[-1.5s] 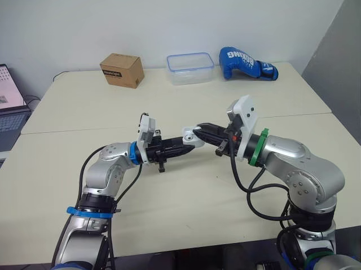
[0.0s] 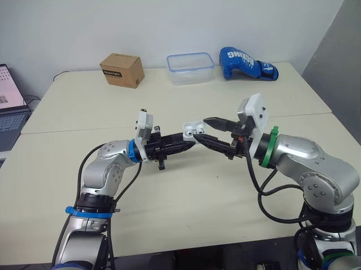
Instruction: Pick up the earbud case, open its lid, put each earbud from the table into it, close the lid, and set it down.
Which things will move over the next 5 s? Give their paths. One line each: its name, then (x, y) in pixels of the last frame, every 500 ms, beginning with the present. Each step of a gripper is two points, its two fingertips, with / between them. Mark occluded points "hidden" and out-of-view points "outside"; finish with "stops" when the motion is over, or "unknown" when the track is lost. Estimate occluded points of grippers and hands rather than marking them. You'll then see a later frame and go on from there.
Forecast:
white earbud case: (193, 133) (192, 138) (193, 140) (194, 140) (194, 139) (195, 142) (193, 140) (191, 138) (191, 141) (190, 144) (189, 147)
white earbud: (199, 130) (198, 137) (199, 140) (200, 140) (200, 138) hidden hidden hidden hidden hidden hidden
white earbud: (189, 133) (187, 138) (188, 141) (189, 140) (189, 138) hidden hidden hidden hidden hidden hidden
left gripper: (196, 143)/(192, 135) (193, 148)/(190, 139) (194, 151)/(191, 142) (195, 151)/(192, 142) (196, 149)/(192, 141) (195, 150)/(192, 142) (194, 147)/(190, 140) (193, 144)/(189, 139) (194, 146)/(191, 142) (196, 148)/(192, 145) (193, 151)/(188, 148)
right gripper: (193, 135)/(203, 120) (201, 121)/(204, 115) (197, 125)/(197, 123) (190, 131)/(191, 129) (188, 130)/(188, 129) (184, 128)/(185, 126) (198, 128)/(199, 126) (213, 129)/(214, 127) (216, 135)/(217, 133) (220, 140)/(220, 138) (222, 144)/(223, 142)

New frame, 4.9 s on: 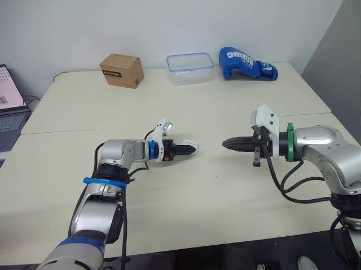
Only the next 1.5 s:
left gripper: (197, 150)/(193, 147) (177, 156)/(164, 152) (159, 162)/(143, 155) (144, 168)/(122, 160)
right gripper: (222, 145)/(223, 142) (222, 144)/(222, 142) (217, 145)/(218, 142) (217, 172)/(218, 170)

